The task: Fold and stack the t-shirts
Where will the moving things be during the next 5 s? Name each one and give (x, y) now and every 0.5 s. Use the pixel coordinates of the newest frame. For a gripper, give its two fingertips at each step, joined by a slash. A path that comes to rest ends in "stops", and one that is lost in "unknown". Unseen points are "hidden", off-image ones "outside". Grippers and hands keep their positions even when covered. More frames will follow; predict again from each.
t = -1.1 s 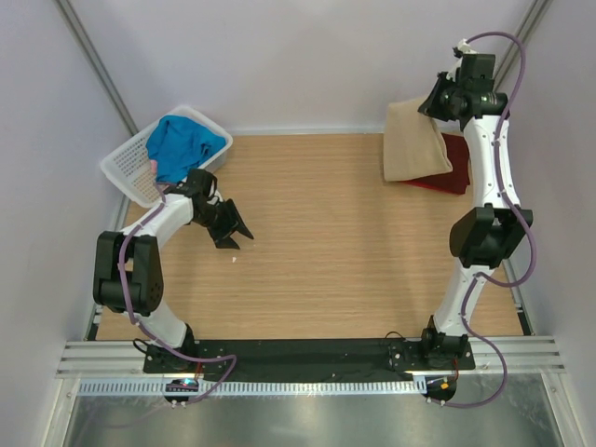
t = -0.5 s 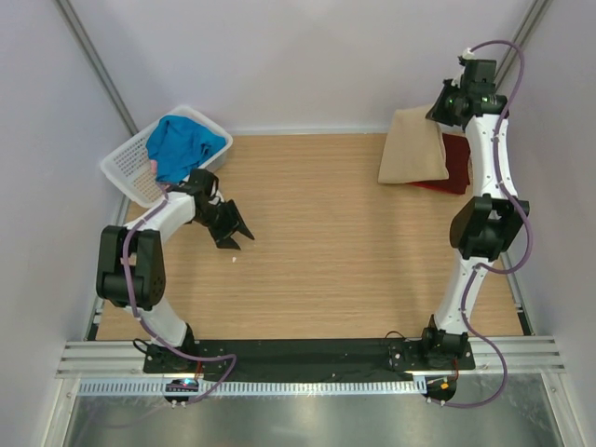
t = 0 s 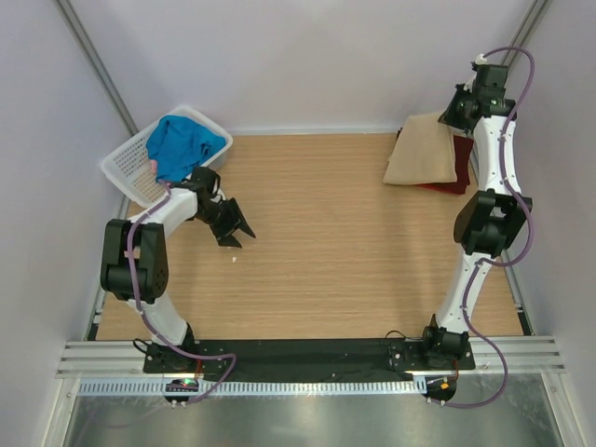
robot's left gripper: (243, 245)/(254, 236) (244, 244)/(255, 235) (245, 243)/(256, 234) (247, 241)/(258, 232) (252, 243)/(263, 235) (270, 242)/(281, 235) (271, 242)/(282, 235) (267, 238)/(278, 231) (261, 246)/(274, 237) (246, 278)/(259, 269) (246, 282)/(255, 275)
robot's right gripper: (442, 120)/(443, 121) (449, 121)/(449, 121) (452, 128)/(453, 128) (457, 147)/(459, 148) (462, 148)/(475, 154) (474, 139)/(489, 146) (466, 153)/(467, 153) (466, 157)/(469, 159) (372, 156)/(376, 159) (347, 266)/(356, 277) (355, 271)/(363, 284)

